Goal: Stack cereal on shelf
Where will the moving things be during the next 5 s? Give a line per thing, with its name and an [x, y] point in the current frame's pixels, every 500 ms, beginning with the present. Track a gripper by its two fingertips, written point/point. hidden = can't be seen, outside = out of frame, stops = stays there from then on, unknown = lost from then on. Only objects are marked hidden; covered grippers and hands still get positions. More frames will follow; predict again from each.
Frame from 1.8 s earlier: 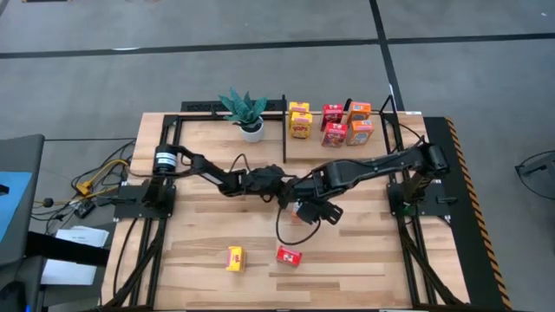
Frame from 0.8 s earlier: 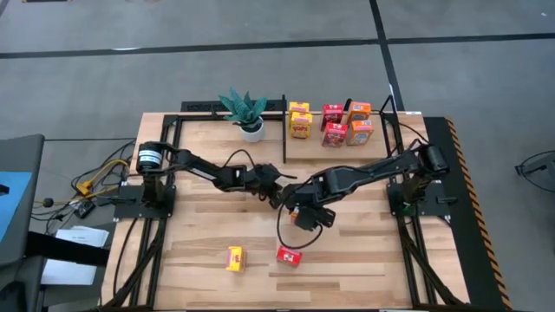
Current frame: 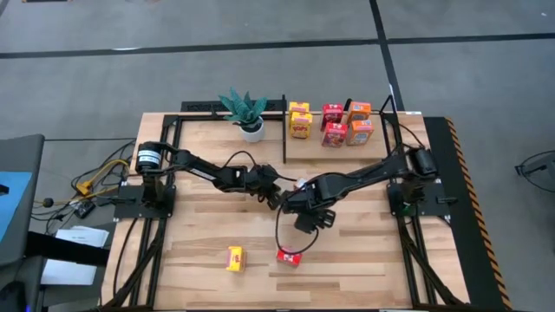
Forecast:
robot's left gripper: [276, 190]/[276, 190] [271, 179]/[271, 179] [259, 168]/[259, 168] [249, 171]/[249, 171] [224, 174]/[224, 174] [209, 167]/[209, 167] [209, 167]/[209, 167] [208, 164]/[208, 164] [259, 179]/[259, 179] [295, 201]/[295, 201] [279, 199]/[279, 199]
robot's right gripper: [308, 220]/[293, 213] [326, 202]/[316, 187] [328, 206]/[323, 193] [293, 227]/[285, 214] [297, 218]/[285, 208] [298, 217]/[286, 207] [306, 212]/[293, 204] [305, 210]/[294, 201] [313, 194]/[308, 179] [332, 197]/[333, 183] [326, 212]/[326, 197]

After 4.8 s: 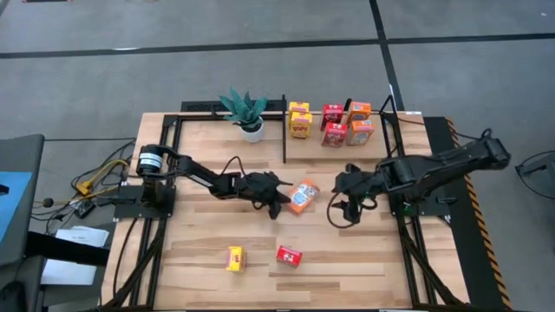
orange cereal box: [302, 197] [292, 192] [293, 192] [292, 192] [290, 192] [289, 192] [289, 191] [287, 190] [284, 191] [281, 194] [281, 194]
robot's left gripper: [287, 201]/[287, 201] [268, 194]/[268, 194] [273, 199]/[273, 199] [271, 201]/[271, 201] [271, 201]/[271, 201] [270, 200]/[270, 200] [270, 200]/[270, 200] [270, 200]/[270, 200] [270, 201]/[270, 201] [265, 192]/[265, 192] [257, 188]/[257, 188]
robot's right gripper: [331, 206]/[332, 192] [314, 216]/[313, 201] [311, 215]/[311, 200] [309, 213]/[306, 198] [310, 206]/[302, 194] [308, 200]/[300, 189] [309, 194]/[302, 175] [307, 197]/[295, 185] [295, 194]/[284, 181] [294, 191]/[290, 172] [294, 195]/[298, 182]

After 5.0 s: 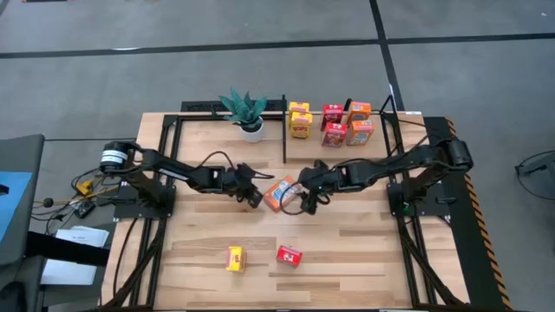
orange cereal box: [281, 194] [283, 197] [288, 206] [293, 213] [294, 215] [294, 215] [294, 216] [295, 217] [295, 221] stops
robot's left gripper: [257, 188]/[257, 188] [263, 191]/[263, 191] [274, 201]/[274, 201] [279, 194]/[279, 194] [278, 202]/[278, 202] [278, 204]/[278, 204] [279, 199]/[279, 199] [281, 201]/[281, 201] [276, 210]/[276, 210] stops
robot's right gripper: [294, 195]/[298, 182] [296, 192]/[297, 189] [295, 197]/[296, 195] [294, 194]/[294, 193] [298, 198]/[299, 197] [302, 203]/[303, 201] [303, 201]/[303, 200] [303, 201]/[304, 200] [305, 203]/[306, 201] [308, 210]/[308, 208] [303, 233]/[304, 229]

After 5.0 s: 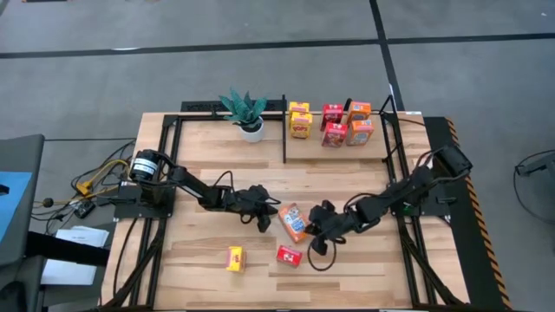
orange cereal box: [295, 223] [299, 226] [305, 226] [307, 222] [308, 216] stops
robot's left gripper: [276, 212]/[276, 212] [283, 214]/[283, 214] [293, 215]/[293, 215] [309, 207]/[309, 207] [310, 205]/[310, 205] [310, 204]/[310, 204] [310, 204]/[310, 204] [310, 205]/[310, 205] stops
robot's right gripper: [303, 233]/[304, 229] [314, 228]/[315, 226] [315, 226]/[316, 224] [319, 218]/[321, 216] [317, 213]/[318, 212] [318, 212]/[320, 208] [312, 204]/[315, 198] [317, 210]/[319, 206] [318, 209]/[320, 205] stops

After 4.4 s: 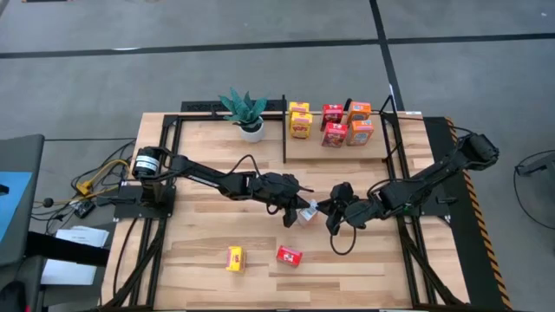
orange cereal box: [308, 213] [308, 213] [309, 212] [309, 212] [308, 212] [307, 212] [306, 209] [306, 191] [303, 171] [306, 149] [306, 134]
robot's left gripper: [307, 206]/[307, 206] [306, 206]/[306, 206] [306, 206]/[306, 206] [306, 206]/[306, 206] [306, 207]/[306, 207] [305, 206]/[305, 206] [305, 205]/[305, 205] [295, 179]/[295, 179] [278, 164]/[279, 174] [278, 150]/[281, 167] [278, 132]/[280, 152]
robot's right gripper: [318, 209]/[320, 205] [317, 207]/[319, 203] [316, 208]/[317, 200] [318, 214]/[316, 194] [317, 216]/[306, 199] [315, 215]/[308, 202] [314, 213]/[310, 203] [311, 197]/[310, 186] [320, 172]/[322, 163] [322, 150]/[324, 140] [325, 142]/[324, 131]

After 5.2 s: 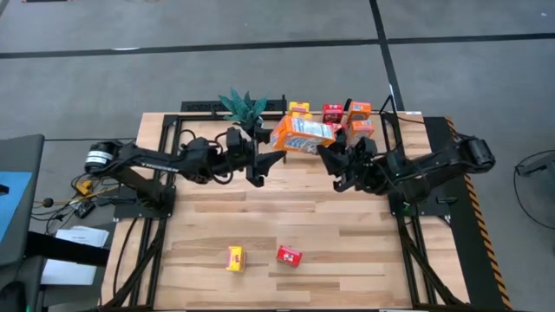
orange cereal box: [303, 135] [299, 135] [297, 133] [293, 136] [292, 141] [292, 153] [289, 166] [284, 175] [282, 183] stops
robot's left gripper: [284, 131]/[285, 150] [288, 136]/[287, 157] [286, 131]/[285, 151] [286, 130]/[286, 147] [288, 136]/[288, 146] [290, 147]/[290, 155] [287, 167]/[288, 174] [283, 176]/[284, 183] [279, 182]/[280, 190] [279, 184]/[280, 192] [279, 179]/[280, 189]
robot's right gripper: [320, 144]/[319, 134] [315, 146]/[313, 136] [314, 143]/[312, 133] [309, 147]/[307, 137] [300, 156]/[299, 144] [318, 166]/[318, 152] [317, 175]/[319, 155] [296, 184]/[295, 158] [286, 197]/[282, 173] [286, 192]/[283, 176] [285, 188]/[284, 178]

